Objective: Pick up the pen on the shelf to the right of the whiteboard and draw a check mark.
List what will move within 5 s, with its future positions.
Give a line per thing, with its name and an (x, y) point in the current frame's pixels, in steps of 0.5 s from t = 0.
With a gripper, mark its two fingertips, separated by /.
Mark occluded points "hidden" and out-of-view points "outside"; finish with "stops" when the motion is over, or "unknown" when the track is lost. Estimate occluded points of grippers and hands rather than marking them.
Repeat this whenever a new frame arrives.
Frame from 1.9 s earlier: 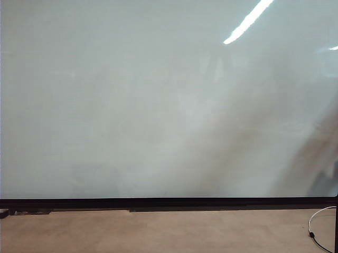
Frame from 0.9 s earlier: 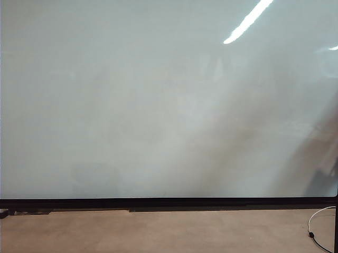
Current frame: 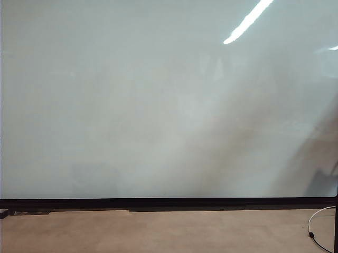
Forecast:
black and white marker pen: hidden hidden hidden hidden hidden (324, 66) (248, 80) (201, 86) (198, 91) (199, 96) (204, 107)
robot's right gripper: outside outside outside outside outside (331, 56)/(335, 58) (248, 77)/(251, 80) (204, 81)/(207, 83) (200, 86)/(203, 88) (203, 92)/(205, 94) (208, 100)/(211, 102)

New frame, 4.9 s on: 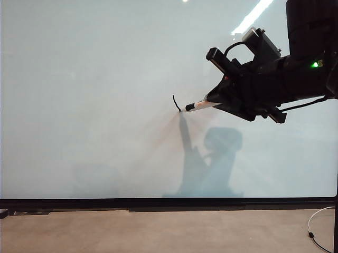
black and white marker pen: (203, 105) (206, 112) (207, 115) (208, 115) (209, 113) (212, 109) (218, 103) (230, 93) (240, 84) (251, 77) (273, 62)
robot's right gripper: (207, 99)/(210, 101) (211, 108)/(214, 110) (212, 109)/(214, 111) (211, 110)/(214, 110) (211, 110)/(214, 110) (216, 103)/(219, 103) (222, 96)/(225, 96) (232, 87)/(235, 87) (244, 76)/(247, 75) (257, 66)/(260, 66) (265, 49)/(269, 49)

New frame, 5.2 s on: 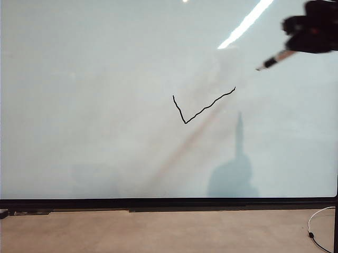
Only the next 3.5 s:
black and white marker pen: (283, 55) (314, 74) (324, 93) (333, 91) (335, 100) hidden hidden hidden
robot's right gripper: (287, 44)/(291, 44) (326, 63)/(330, 63) outside outside outside outside outside outside

